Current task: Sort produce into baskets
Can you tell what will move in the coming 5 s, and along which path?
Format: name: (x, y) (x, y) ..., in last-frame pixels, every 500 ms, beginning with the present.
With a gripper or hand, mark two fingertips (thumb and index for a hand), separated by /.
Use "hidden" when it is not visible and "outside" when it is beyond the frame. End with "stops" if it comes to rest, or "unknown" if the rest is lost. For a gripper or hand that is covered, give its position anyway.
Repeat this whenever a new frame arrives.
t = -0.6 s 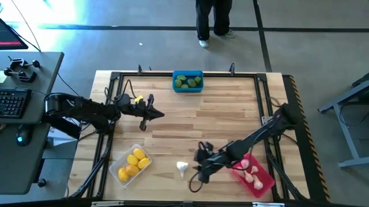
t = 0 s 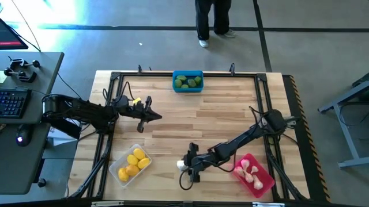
white garlic bulb: (182, 168) (200, 167) (217, 167) hidden hidden hidden hidden (261, 175) stops
robot's left gripper: (162, 118)/(162, 118) (162, 122)/(162, 122) (163, 124)/(163, 124) (163, 124)/(163, 124) (164, 124)/(164, 124) (164, 124)/(164, 124) (164, 123)/(164, 123) (162, 123)/(162, 123) (159, 122)/(159, 122) (156, 122)/(156, 122) (152, 118)/(152, 118)
robot's right gripper: (182, 170)/(182, 160) (182, 168)/(183, 165) (204, 164)/(206, 161) (246, 171)/(248, 169) (261, 174)/(262, 171) (258, 176)/(261, 168) (242, 163)/(244, 159) (219, 150)/(219, 150) (206, 126)/(206, 126) (213, 114)/(213, 114) (221, 112)/(221, 112)

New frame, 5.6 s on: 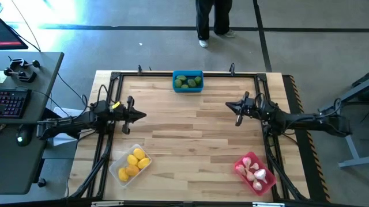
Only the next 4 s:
hand on the left: outside outside outside outside outside outside (1, 158)/(9, 155) (9, 136)/(20, 133) (15, 129)/(26, 127)
robot's right gripper: (225, 104)/(225, 104) (231, 98)/(231, 98) (238, 94)/(238, 94) stops

